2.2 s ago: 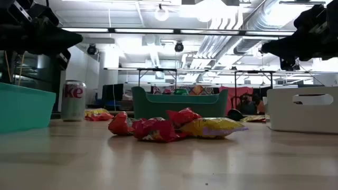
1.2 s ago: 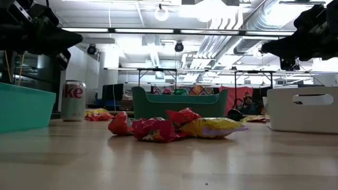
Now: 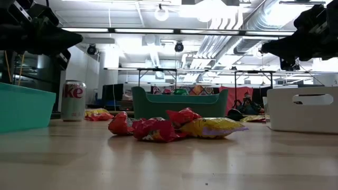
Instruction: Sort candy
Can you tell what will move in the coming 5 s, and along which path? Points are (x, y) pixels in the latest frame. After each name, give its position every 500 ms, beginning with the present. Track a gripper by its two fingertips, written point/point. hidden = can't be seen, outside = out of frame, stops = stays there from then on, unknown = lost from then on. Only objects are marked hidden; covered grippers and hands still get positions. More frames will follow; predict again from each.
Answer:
robot's right gripper: (262, 50)/(262, 50) (262, 50)/(262, 50) (262, 49)/(262, 50) (262, 49)/(262, 50) (262, 49)/(262, 49) (262, 49)/(262, 50) (262, 50)/(262, 50) (262, 48)/(262, 48) (260, 15)/(260, 15) (245, 83)/(255, 84) (241, 111)/(252, 110)

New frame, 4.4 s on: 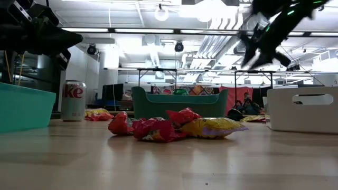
yellow candy packet: (253, 119) (253, 119) (253, 118) (252, 118) (244, 120) (239, 120) (240, 120) (237, 109) (249, 70) hidden hidden
robot's right gripper: (243, 71)/(249, 74) (241, 108)/(253, 107) (245, 122)/(256, 120) (250, 121)/(251, 121) (236, 110)/(236, 110) (233, 109)/(236, 109) (233, 120)/(243, 119) (236, 113)/(236, 113) (235, 62)/(236, 62) (290, 72)/(290, 72) (298, 78)/(301, 82)

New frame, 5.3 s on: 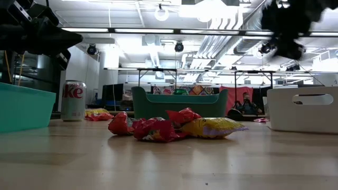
yellow candy packet: (96, 112) (96, 112) (96, 112) (96, 112) (96, 112) (95, 113) (93, 114) (93, 114) (93, 114) (93, 114) (98, 104)
robot's left gripper: (81, 39)/(81, 39) (81, 39)/(81, 39) outside (113, 35)/(118, 31) (107, 95)/(113, 94) (100, 102)/(106, 103) (99, 114)/(105, 114) (104, 104)/(104, 104) (101, 101)/(106, 101) (96, 111)/(106, 113) (98, 113)/(99, 113)
robot's right gripper: (264, 42)/(266, 57) outside/(195, 14) outside/(166, 12) (178, 18)/(183, 28) (189, 26)/(192, 35) (189, 26)/(193, 36) (189, 26)/(193, 36) (186, 23)/(190, 33) stops

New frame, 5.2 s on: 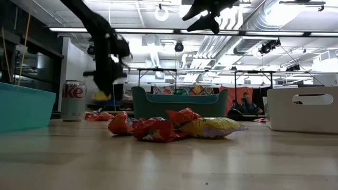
yellow candy packet: (101, 97) (120, 66) (140, 36) (159, 5) (167, 8) hidden hidden hidden hidden hidden hidden
yellow and purple candy packet: (212, 128) (212, 128) (212, 128) (212, 128) (212, 128) (212, 128) (212, 128) (212, 128) (212, 128) (212, 128) (215, 121)
dark green bin: (180, 106) (180, 106) (180, 106) (180, 106) (180, 106) (180, 106) (180, 106) (179, 105) (177, 102) (175, 99) (171, 97)
robot's left gripper: (106, 96)/(107, 96) (154, 30)/(154, 30) (159, 9)/(159, 9) (160, 7)/(160, 7) (157, 11)/(159, 2) (138, 40)/(142, 28) (139, 38)/(141, 23) (136, 28)/(136, 13) (135, 29)/(135, 14) stops
robot's right gripper: (184, 21)/(188, 30) (174, 9)/(177, 20) (160, 15)/(166, 19) (156, 14)/(161, 18) (163, 16)/(164, 16) (230, 48)/(230, 48) (294, 83)/(297, 85) (250, 34)/(258, 51) (221, 48)/(223, 66) (225, 94)/(226, 104) (221, 127)/(220, 131)

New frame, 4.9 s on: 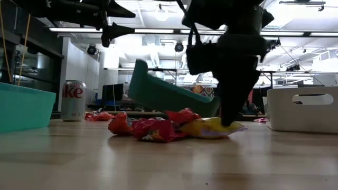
yellow and purple candy packet: (212, 128) (226, 94) (246, 62) (275, 35) (295, 69) (315, 103) stops
dark green bin: (173, 96) (164, 102) (158, 106) stops
red candy packet: (157, 130) (153, 131) stops
robot's left gripper: (135, 30)/(136, 17) (135, 30)/(136, 17) (136, 29)/(136, 16) (140, 13)/outside (153, 14)/outside (157, 10)/outside (151, 6)/outside (150, 7)/outside stops
robot's right gripper: (225, 124)/(224, 129) (227, 122)/(227, 122) (271, 52)/(271, 52) (289, 38)/(289, 38) (310, 78)/(310, 78) (303, 66)/(308, 73) (309, 13)/(311, 41) outside outside outside outside

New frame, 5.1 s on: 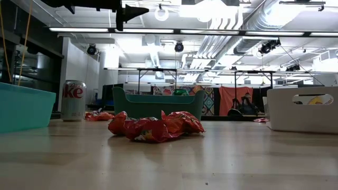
robot's left gripper: (149, 9)/outside (149, 9)/outside (149, 10)/outside (148, 12)/outside (147, 13)/outside (147, 13)/outside (147, 11)/outside (135, 4)/outside (103, 55)/(111, 53) (87, 90)/(96, 91) (77, 109)/(87, 112)
robot's right gripper: outside outside outside outside (328, 30)/(328, 30) (293, 62)/(293, 62) (270, 49)/(275, 55) outside/(196, 8) (176, 6)/(182, 18) (193, 34)/(198, 43) (195, 37)/(200, 45)

